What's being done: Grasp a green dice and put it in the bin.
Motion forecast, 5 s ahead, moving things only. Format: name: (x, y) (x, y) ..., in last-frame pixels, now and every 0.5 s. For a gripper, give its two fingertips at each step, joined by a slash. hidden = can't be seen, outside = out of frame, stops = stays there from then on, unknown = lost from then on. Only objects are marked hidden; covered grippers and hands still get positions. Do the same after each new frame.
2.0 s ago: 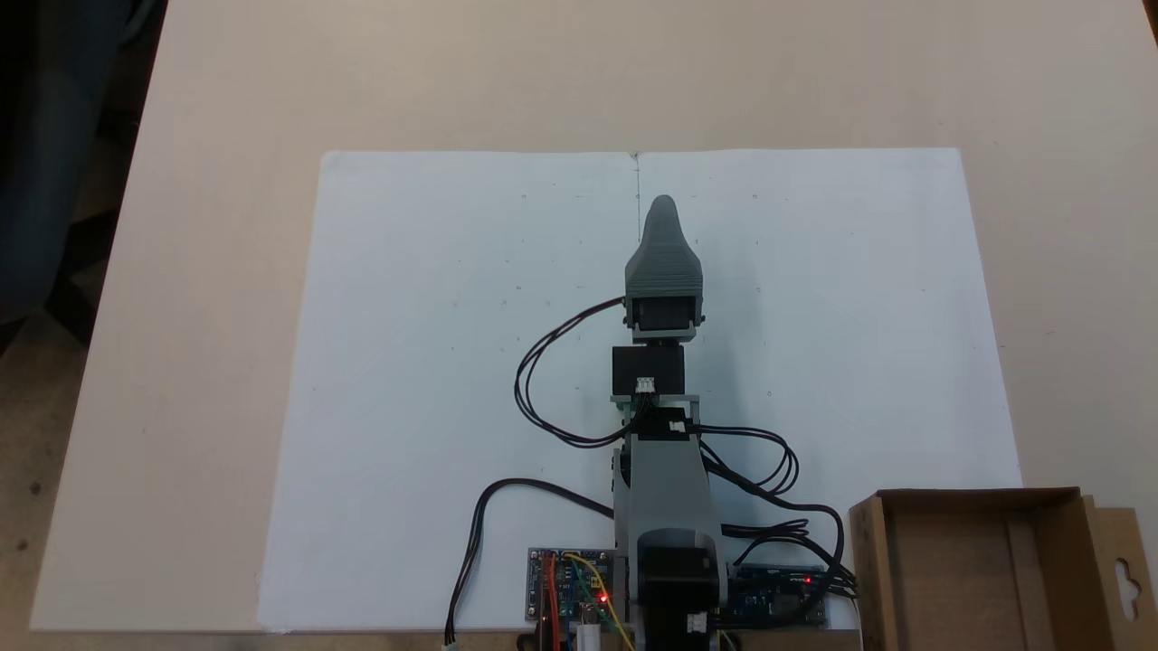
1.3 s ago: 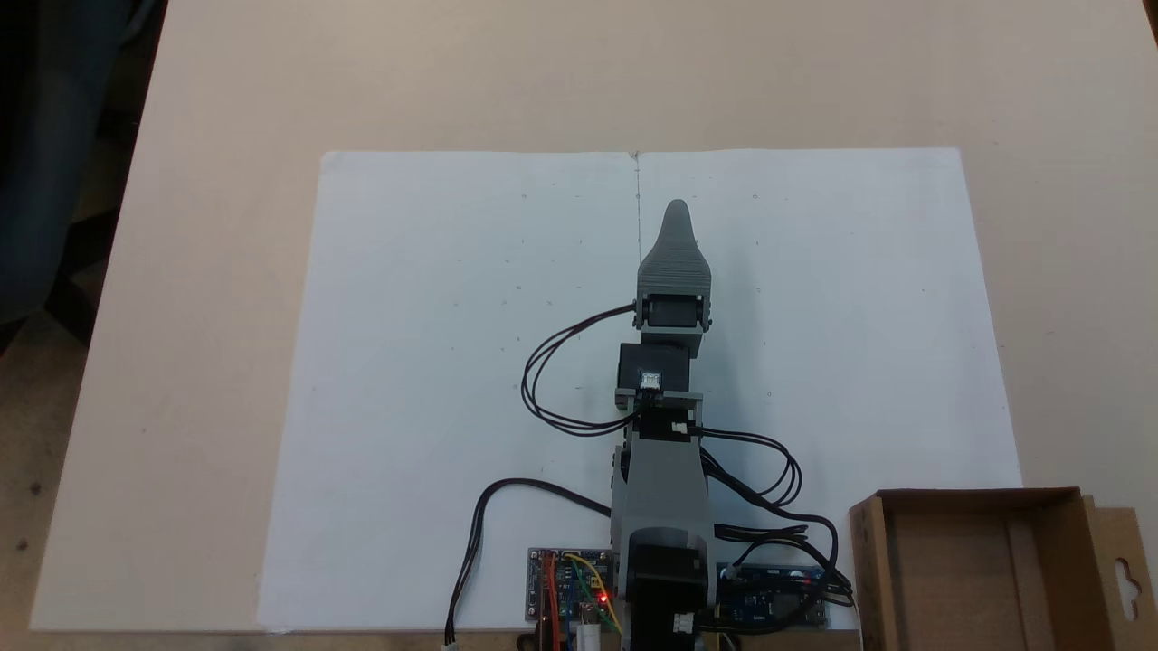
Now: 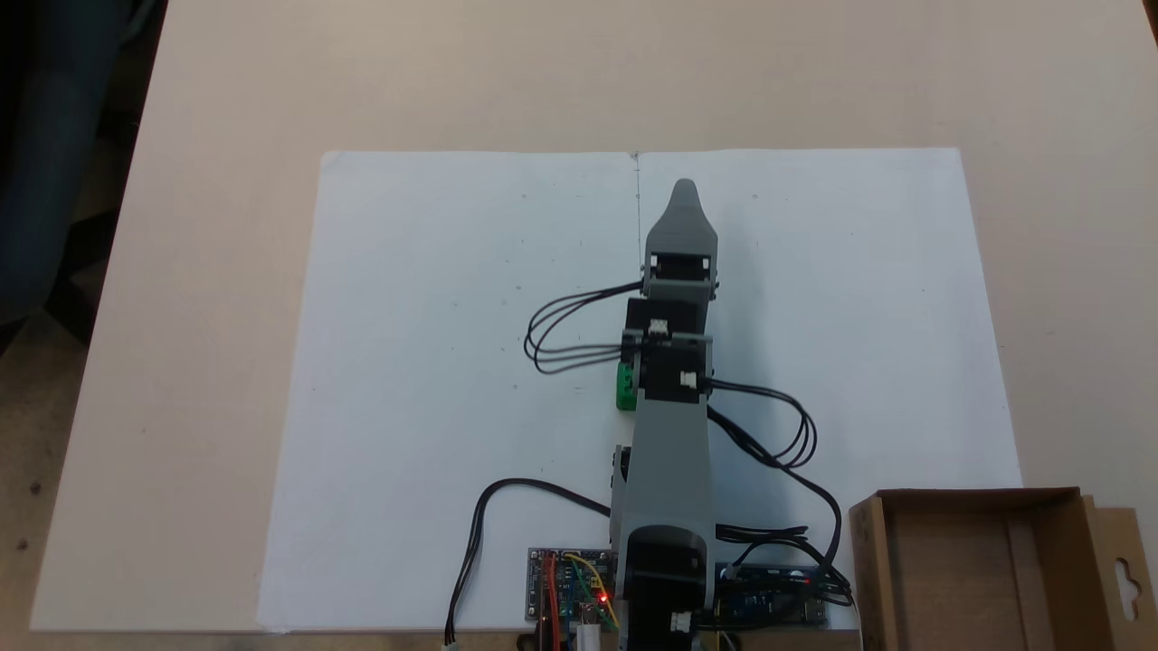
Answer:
grey robot gripper: (686, 179)/(684, 193) (664, 188)/(664, 204) (662, 297)/(662, 311) (662, 354)/(662, 369) (644, 374)/(646, 391) (639, 365)/(642, 392) (637, 342)/(646, 416) (640, 345)/(648, 419) (644, 348)/(651, 422) stops

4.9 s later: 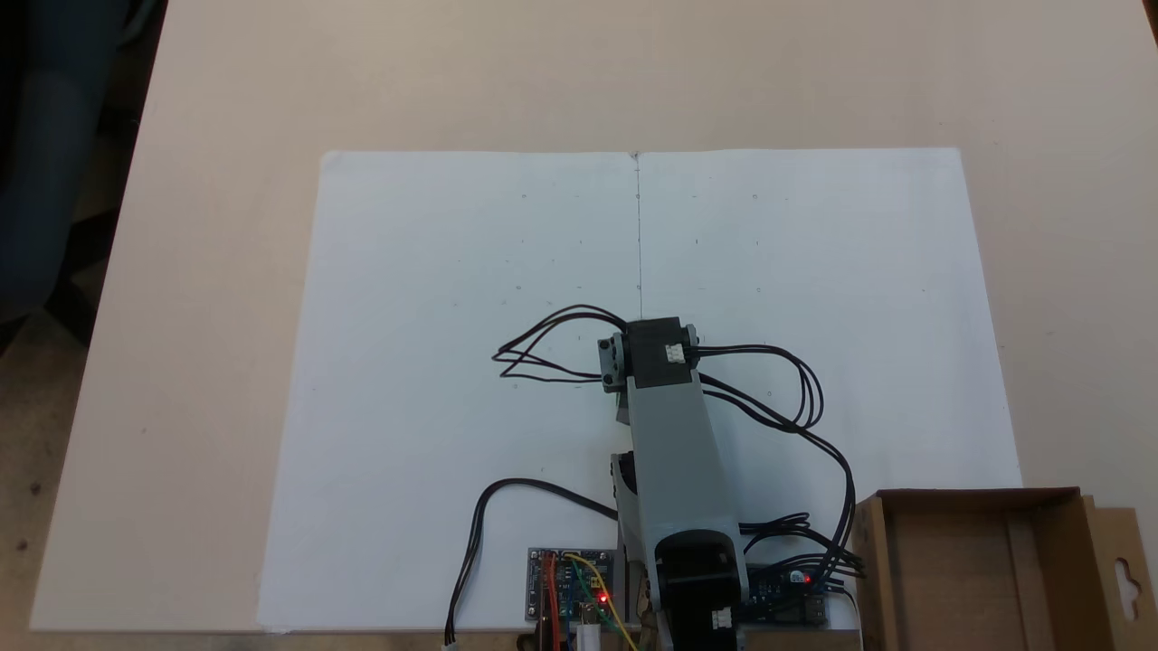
green dice: hidden hidden hidden (640, 385) (639, 386) (633, 384) hidden hidden hidden hidden (926, 557)
grey robot gripper: (644, 354)/(651, 427) (642, 353)/(648, 423) (640, 350)/(646, 419) (641, 352)/(647, 416) (642, 362)/(648, 413) (636, 364)/(642, 410) (779, 271)/(759, 307) (1010, 359)/(966, 373) (1034, 455)/(976, 455) (1003, 540)/(933, 529) (1078, 573)/(994, 556)

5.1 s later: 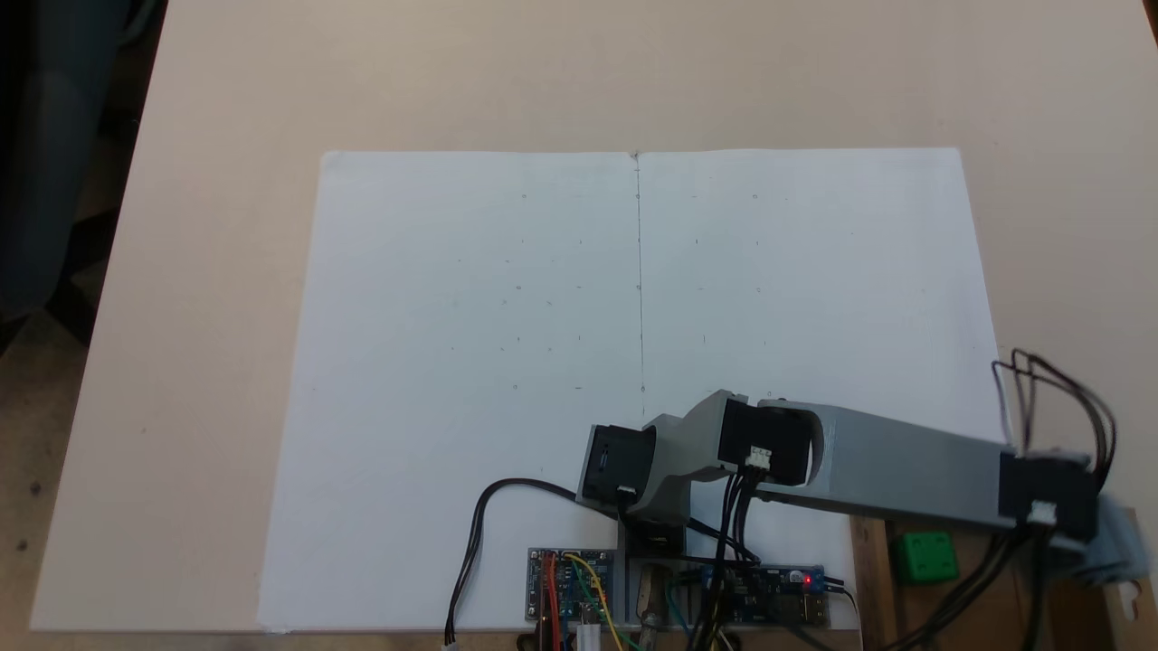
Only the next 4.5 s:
grey robot gripper: (1098, 577)/(1011, 559) (1118, 259)/(1053, 297) (796, 121)/(780, 159) (691, 124)/(690, 144) (678, 175)/(678, 188) (674, 201)/(674, 213) (672, 200)/(672, 213) (676, 199)/(676, 212) (667, 199)/(667, 212) (661, 199)/(661, 212)

